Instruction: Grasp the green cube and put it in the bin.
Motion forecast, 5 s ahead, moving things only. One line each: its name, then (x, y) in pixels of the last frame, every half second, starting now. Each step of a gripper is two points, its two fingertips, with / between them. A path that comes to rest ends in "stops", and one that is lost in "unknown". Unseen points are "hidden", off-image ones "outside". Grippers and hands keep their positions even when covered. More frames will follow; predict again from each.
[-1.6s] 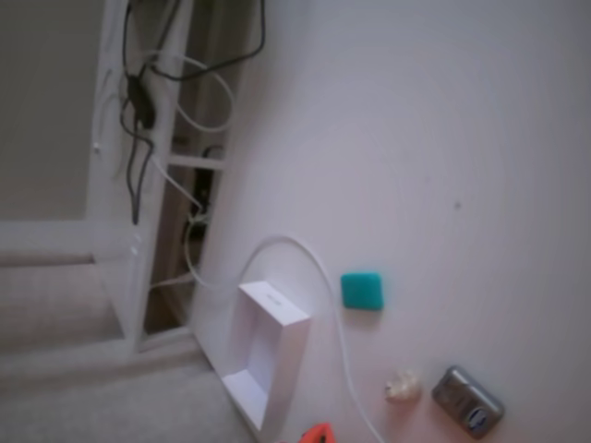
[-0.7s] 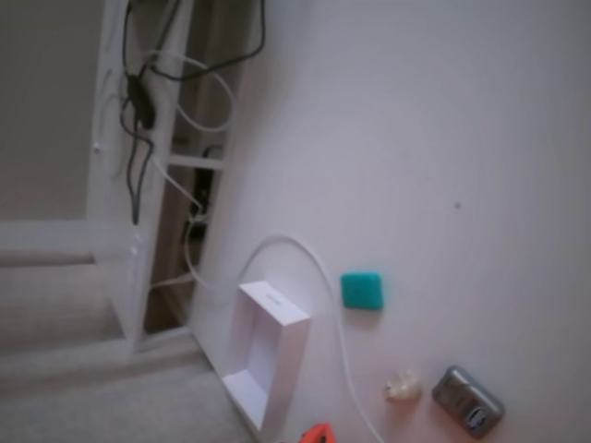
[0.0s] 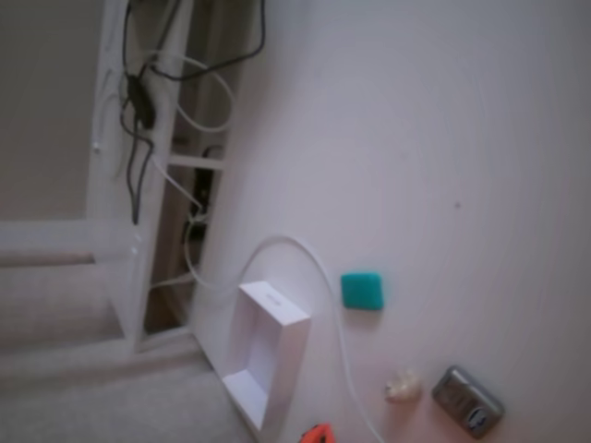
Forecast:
green cube: (362, 291) (362, 291) (362, 291) (362, 291) (362, 291) (362, 291) (362, 291) (363, 291) (364, 293) (361, 291) (342, 276)
orange gripper: (324, 425)/(330, 425) (187, 380)/(231, 387) (119, 330)/(186, 351) (302, 265)/(333, 326) (338, 250)/(361, 313) (337, 248)/(362, 311) (344, 256)/(368, 320) (355, 259)/(375, 317) (360, 272)/(372, 314) (358, 269)/(369, 311) (336, 256)/(351, 295)

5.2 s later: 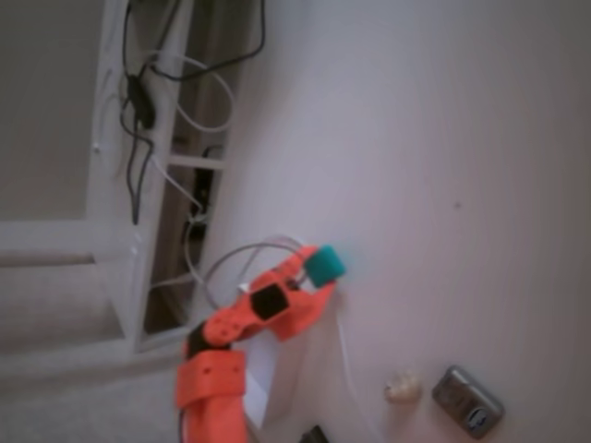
green cube: (324, 266) (220, 315) (231, 333) (246, 343) (254, 344) (264, 342) (274, 340) (283, 338) stops
orange gripper: (316, 247)/(335, 283) (204, 306)/(237, 323) (217, 327)/(248, 339) (233, 341)/(261, 348) (241, 341)/(269, 349) (201, 349)/(241, 353) (161, 358)/(214, 358) (137, 374)/(199, 369) (175, 421)/(236, 407) (250, 421)/(289, 420) (310, 420)/(320, 421)

